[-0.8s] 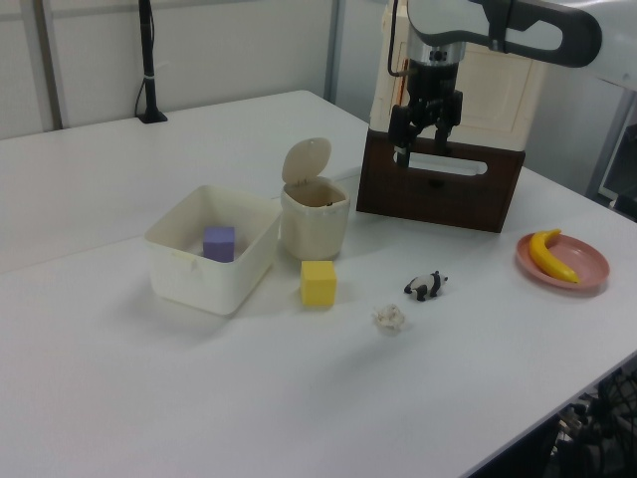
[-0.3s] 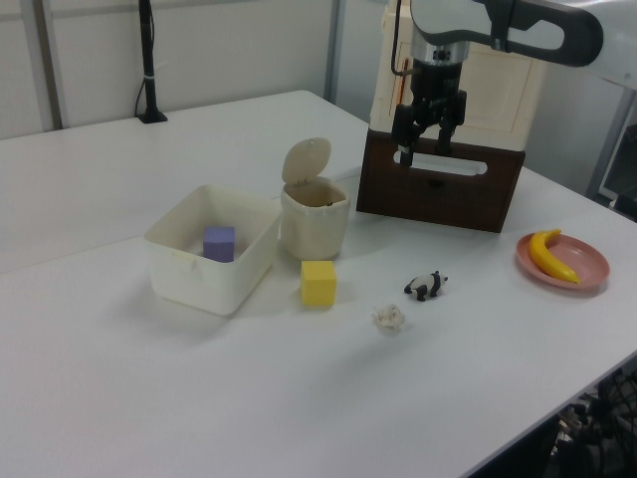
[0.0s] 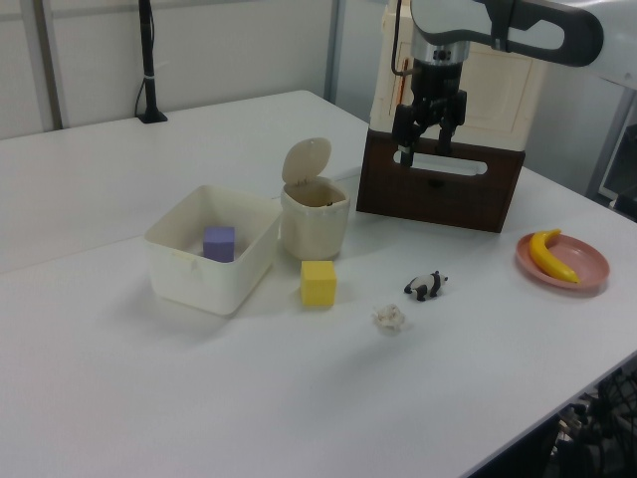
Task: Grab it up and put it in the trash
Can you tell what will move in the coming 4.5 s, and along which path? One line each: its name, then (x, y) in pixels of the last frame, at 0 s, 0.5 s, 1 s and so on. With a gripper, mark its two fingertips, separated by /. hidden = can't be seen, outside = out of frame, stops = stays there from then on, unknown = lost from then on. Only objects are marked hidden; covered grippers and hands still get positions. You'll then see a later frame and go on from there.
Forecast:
crumpled white paper ball: (389, 319) (389, 319) (389, 319) (389, 319) (389, 319) (388, 315) (370, 261) (332, 191) hidden hidden
gripper: (442, 152)/(408, 165) (450, 178)/(416, 193) (425, 240)/(394, 257) (411, 293)/(382, 312) (405, 316)/(385, 333) (397, 321)/(392, 326) (379, 263)/(374, 267) (341, 194)/(336, 198) (328, 173)/(315, 180) (342, 167)/(312, 184)

